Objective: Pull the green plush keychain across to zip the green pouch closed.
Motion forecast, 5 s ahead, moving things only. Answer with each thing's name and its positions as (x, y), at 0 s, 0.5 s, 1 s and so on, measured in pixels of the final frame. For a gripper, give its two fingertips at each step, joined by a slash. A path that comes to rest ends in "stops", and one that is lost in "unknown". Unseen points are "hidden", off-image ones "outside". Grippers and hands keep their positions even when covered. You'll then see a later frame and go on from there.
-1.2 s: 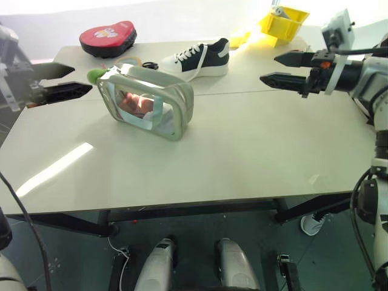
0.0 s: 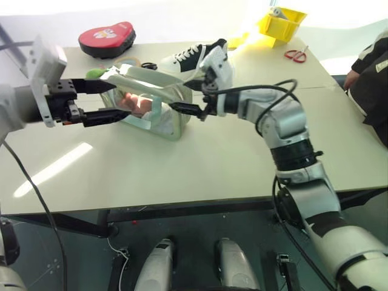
green pouch with clear window: (147, 102) (149, 103) (174, 109) (185, 112) (184, 112) (180, 112) (175, 120) (173, 123) (173, 123) (172, 123) (172, 119)
green plush keychain: (97, 76) (97, 78) (124, 94) (135, 103) (134, 104) (128, 104) (123, 112) (118, 117) (117, 116) (115, 114) (126, 95)
left gripper: (116, 86)/(132, 112) (115, 95)/(132, 121) (115, 95)/(131, 120) (116, 93)/(132, 118) (117, 94)/(132, 119) (117, 94)/(133, 119) (115, 93)/(132, 118) (102, 88)/(121, 111) (105, 100)/(117, 115) (112, 115)/(116, 121) (122, 100)/(125, 104)
right gripper: (182, 84)/(168, 105) (177, 98)/(171, 105) (211, 95)/(208, 100) (228, 89)/(224, 102) (219, 87)/(216, 108) (214, 94)/(210, 104) (212, 105)/(208, 113) (210, 108)/(206, 116) stops

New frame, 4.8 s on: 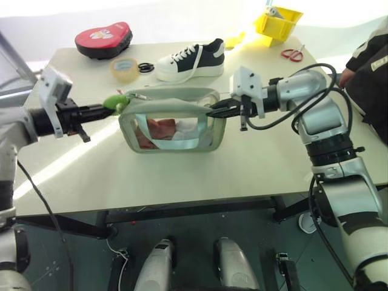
green plush keychain: (116, 102) (139, 89) (152, 96) (156, 99) (157, 100) (156, 100) (156, 100) (157, 100) (175, 83) (205, 109) (226, 133)
left gripper: (113, 107)/(115, 111) (134, 93)/(137, 98) (143, 100)/(146, 107) (127, 108)/(136, 127) (123, 119)/(131, 129) (125, 123)/(129, 127) (124, 122)/(128, 126) (125, 123)/(129, 126) (126, 124)/(130, 127) (128, 124)/(131, 127) (129, 123)/(133, 126)
right gripper: (209, 107)/(206, 115) (208, 107)/(205, 115) (208, 107)/(204, 114) (211, 107)/(207, 114) (211, 107)/(207, 114) (206, 95)/(201, 109) (195, 64)/(184, 95) (149, 85)/(153, 119) (178, 81)/(173, 89) (206, 104)/(203, 109) (227, 126)/(224, 129)

